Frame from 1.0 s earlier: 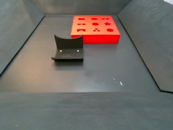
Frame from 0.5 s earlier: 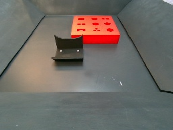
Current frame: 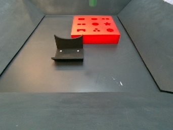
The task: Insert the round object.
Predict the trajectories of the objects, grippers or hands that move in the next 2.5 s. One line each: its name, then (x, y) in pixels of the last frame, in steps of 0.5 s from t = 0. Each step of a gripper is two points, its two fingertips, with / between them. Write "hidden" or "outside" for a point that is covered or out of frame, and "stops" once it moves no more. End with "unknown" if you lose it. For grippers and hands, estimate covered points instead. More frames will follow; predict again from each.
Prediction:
green cylinder peg: (93, 1) (93, 6) (94, 12) (96, 14) (96, 20) (96, 23)
robot gripper: outside (89, 3)/(97, 3) (90, 9)/(98, 9) (91, 12)/(100, 12) (92, 17)/(100, 17) (92, 20)/(100, 20)

